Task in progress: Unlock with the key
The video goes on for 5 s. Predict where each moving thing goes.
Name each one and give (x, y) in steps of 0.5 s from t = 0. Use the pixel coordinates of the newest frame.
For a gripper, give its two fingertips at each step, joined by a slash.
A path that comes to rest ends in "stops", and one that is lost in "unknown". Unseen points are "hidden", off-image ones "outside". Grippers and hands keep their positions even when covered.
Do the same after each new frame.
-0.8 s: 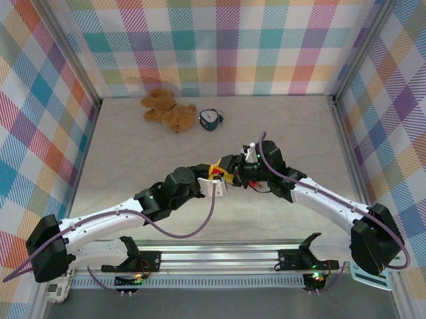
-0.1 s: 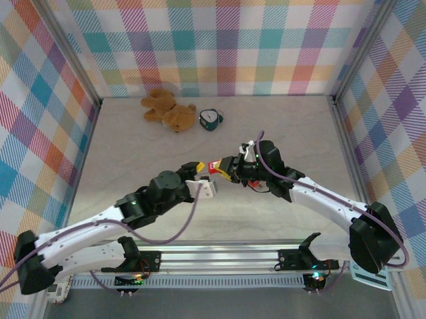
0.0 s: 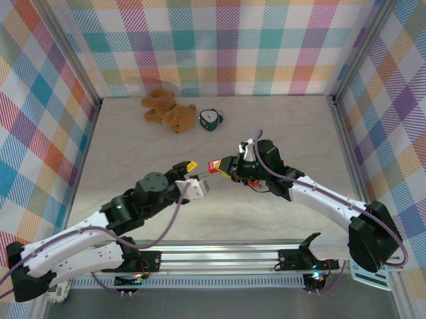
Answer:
red padlock with metal shackle: (210, 169) (201, 177) (198, 178) (200, 176) (202, 174) (203, 174) stops
robot's left gripper: (197, 166)/(203, 181) (180, 170)/(189, 186) (181, 175)/(190, 190) (184, 177)/(193, 192) (185, 177)/(194, 192) (183, 175)/(194, 193) (169, 162)/(192, 181) (127, 167)/(154, 165) (131, 162)/(155, 160) (134, 162)/(158, 161) (134, 157)/(157, 155)
robot's right gripper: (217, 166)/(219, 169) (207, 174)/(209, 176) (203, 175)/(205, 176) (206, 170)/(208, 172) (207, 171)/(209, 173) (207, 169)/(215, 175) (220, 157)/(239, 164) (258, 148)/(284, 142) (279, 159)/(303, 156) (283, 158)/(305, 158) (280, 151)/(302, 150)

